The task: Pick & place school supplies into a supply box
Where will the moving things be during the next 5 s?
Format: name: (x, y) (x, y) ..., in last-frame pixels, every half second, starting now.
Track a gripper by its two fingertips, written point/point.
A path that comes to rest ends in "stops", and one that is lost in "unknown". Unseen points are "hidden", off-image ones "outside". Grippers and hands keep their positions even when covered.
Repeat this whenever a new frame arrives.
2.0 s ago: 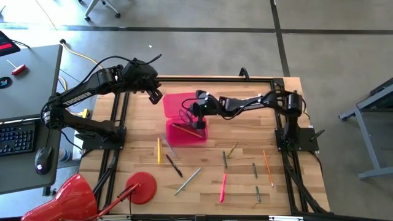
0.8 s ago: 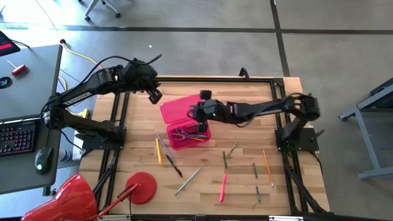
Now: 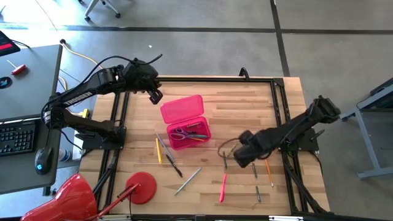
orange pencil: (268, 168) (268, 168) (268, 168) (267, 168) (266, 167) (259, 161) (241, 142) (214, 129) (195, 128) (191, 130) (191, 131)
robot's left gripper: (159, 82)/(161, 85) (161, 86)/(164, 88) (164, 84)/(166, 87) (167, 86)/(169, 89) stops
robot's right gripper: (250, 153)/(253, 151) (268, 184)/(271, 183) (273, 189)/(276, 187) (275, 182)/(278, 180) (268, 177)/(271, 175) (267, 168)/(267, 168) (248, 150)/(248, 150) (212, 129)/(212, 129) (199, 127)/(199, 127) (198, 134)/(198, 134) (200, 135)/(200, 135)

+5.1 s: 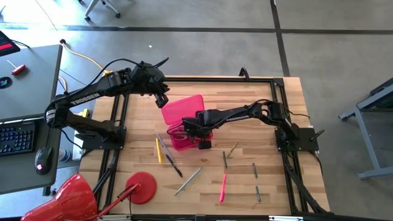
olive crayon: (232, 150) (232, 150) (232, 150) hidden (232, 150) (231, 150) (217, 138) (197, 123) (194, 124) stops
dark gray crayon: (225, 160) (225, 160) (225, 160) (225, 160) (225, 160) (225, 160) (220, 161) (211, 165) (206, 167) (205, 167) (208, 166)
robot's right gripper: (201, 133)/(201, 133) (203, 130)/(202, 126) (220, 145)/(220, 141) (222, 152)/(221, 148) (229, 154)/(227, 150) (231, 154)/(229, 151) (221, 150)/(220, 150) (195, 117)/(195, 117) (193, 126)/(193, 126) (192, 126)/(192, 124) (208, 137)/(208, 135)

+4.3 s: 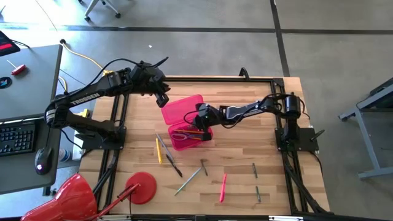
dark gray crayon: (204, 168) (207, 166) (210, 165) (213, 164) (216, 163) (219, 162) stops
robot's left gripper: (168, 86)/(170, 89) (168, 86)/(170, 90) (170, 87)/(172, 90) (171, 86)/(173, 89) (173, 86)/(174, 89) (172, 86)/(174, 89) (172, 86)/(174, 89) (172, 86)/(174, 89) (176, 84)/(178, 87) (175, 89)/(176, 92) (174, 89)/(176, 92)
robot's right gripper: (192, 126)/(192, 124) (196, 129)/(196, 126) (237, 165)/(239, 163) (254, 179)/(256, 178) (254, 172)/(257, 170) (255, 173)/(257, 172) (255, 172)/(258, 171) (253, 171)/(253, 171) (224, 148)/(224, 147) (203, 127)/(203, 127) (203, 128)/(204, 127)

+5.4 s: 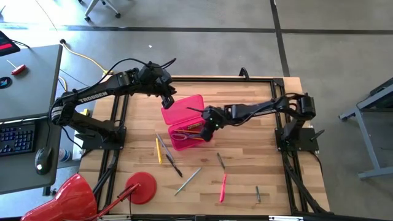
dark gray crayon: (221, 161) (221, 161) hidden hidden hidden hidden hidden (203, 127) stops
robot's right gripper: (202, 129)/(204, 127) (216, 154)/(218, 151) (220, 161)/(223, 158) (222, 157)/(223, 157) (205, 130)/(205, 130) (203, 126)/(203, 126) (202, 126)/(202, 124) (213, 140)/(214, 138) (246, 186)/(247, 183) (261, 197)/(264, 195) (256, 193)/(258, 191)

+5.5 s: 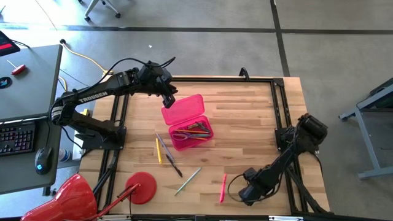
robot's right gripper: (256, 191)/(258, 190) (239, 173)/(239, 173) (208, 128)/(209, 128) (203, 125)/(203, 124) (201, 129)/(203, 127) (207, 164)/(205, 161) (218, 183)/(216, 181) (225, 184)/(224, 183) (224, 179)/(222, 178) (224, 176)/(222, 175) (220, 178)/(219, 177)

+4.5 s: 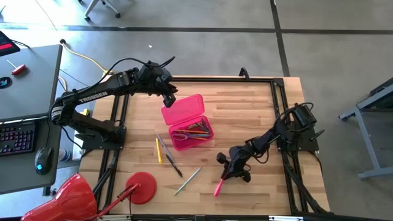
pink pen: (221, 183) (217, 184) (209, 171) (191, 134) stops
light blue pen: (188, 181) (188, 181) (188, 181) (188, 181) (188, 181) (188, 181) (189, 182) (192, 185) (195, 188) stops
robot's right gripper: (224, 176)/(222, 175) (220, 178)/(219, 177) (212, 170)/(212, 169) (194, 134)/(194, 134) (192, 130)/(192, 129) (188, 138)/(187, 135) (191, 172)/(188, 169) (192, 179)/(190, 176) (189, 174)/(187, 171) (198, 189)/(197, 185) (204, 193)/(204, 189)

